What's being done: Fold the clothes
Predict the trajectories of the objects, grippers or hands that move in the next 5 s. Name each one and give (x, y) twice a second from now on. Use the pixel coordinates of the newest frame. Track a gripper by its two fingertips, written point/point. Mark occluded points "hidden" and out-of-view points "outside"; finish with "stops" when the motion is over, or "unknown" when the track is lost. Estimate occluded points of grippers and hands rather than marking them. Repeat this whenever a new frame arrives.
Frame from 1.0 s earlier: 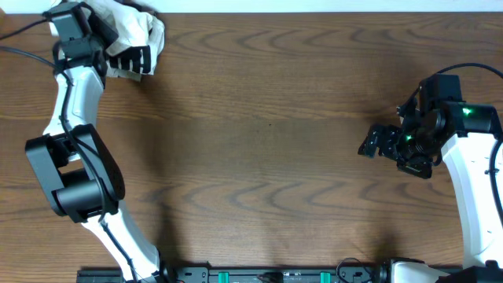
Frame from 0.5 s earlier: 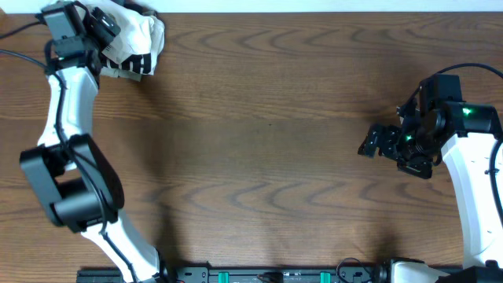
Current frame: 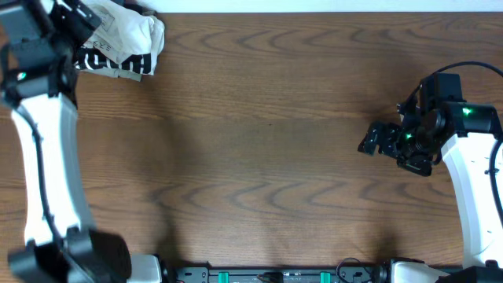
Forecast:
robot's left gripper: (50, 37)/(81, 6) (47, 58)/(91, 36) (115, 150)/(158, 151) (154, 175)/(187, 176) stops
robot's right gripper: (360, 147)/(397, 163) (370, 143)/(407, 156) (391, 180)/(433, 187) (405, 209)/(455, 218) (403, 190)/(452, 200) (411, 181)/(455, 193) (416, 182)/(460, 200) (401, 173)/(445, 184) (383, 157)/(428, 160) (384, 152)/(430, 152) (380, 149)/(425, 148)

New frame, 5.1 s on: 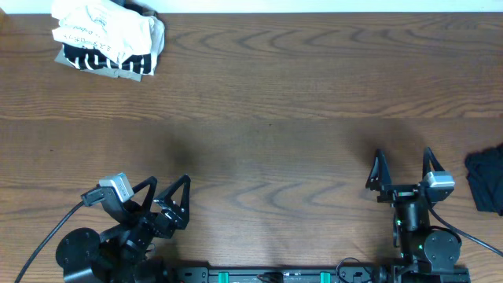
robot's left gripper: (157, 176)/(188, 176) (157, 176)/(188, 176) (157, 176)/(188, 176) (165, 178)/(196, 180) (166, 178)/(197, 181) (148, 176)/(183, 173) (139, 156)/(175, 153) (129, 158)/(168, 152) (129, 163)/(167, 155) stops
robot's right gripper: (379, 149)/(424, 148) (373, 153)/(416, 152) (369, 157)/(412, 155) stops

